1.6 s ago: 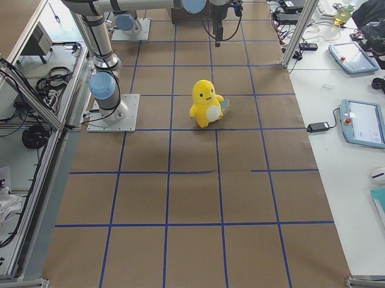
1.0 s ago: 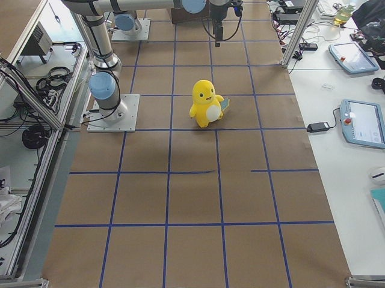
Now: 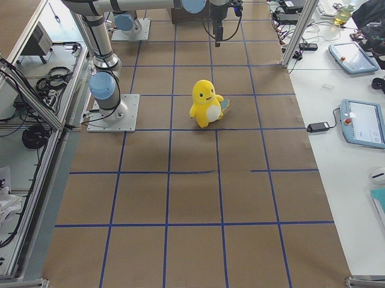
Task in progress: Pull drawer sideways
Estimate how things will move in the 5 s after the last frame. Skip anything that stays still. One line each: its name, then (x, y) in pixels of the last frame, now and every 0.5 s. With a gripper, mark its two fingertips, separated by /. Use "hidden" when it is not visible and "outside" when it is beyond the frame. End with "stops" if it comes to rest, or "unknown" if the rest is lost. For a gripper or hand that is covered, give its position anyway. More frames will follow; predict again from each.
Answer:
robot's left gripper: outside outside outside/(204, 8) outside/(201, 12) outside/(203, 10) outside/(207, 10) outside/(208, 10) outside/(206, 11) outside/(205, 10) outside/(204, 9) outside/(204, 6)

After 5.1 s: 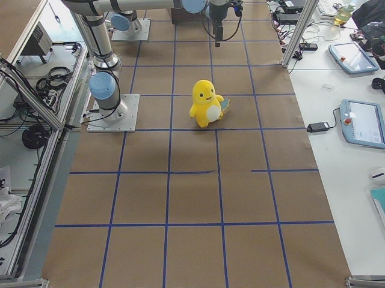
robot's left gripper: outside/(204, 6) outside/(205, 6) outside/(205, 5) (206, 0)/(205, 4) (206, 0)/(205, 4) (207, 1)/(207, 4) (207, 2)/(207, 5) (208, 3)/(207, 6) (208, 4)/(208, 7) (209, 6)/(208, 9) (210, 7)/(210, 10)

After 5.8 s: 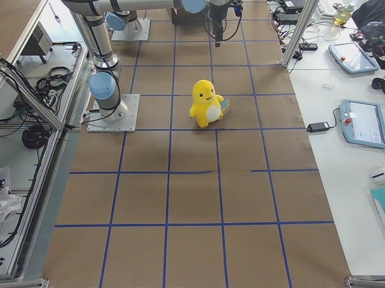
robot's left gripper: (211, 9)/(210, 12) (211, 9)/(210, 13) (214, 4)/(211, 17) (215, 7)/(212, 21) outside/(209, 4) outside outside outside stops

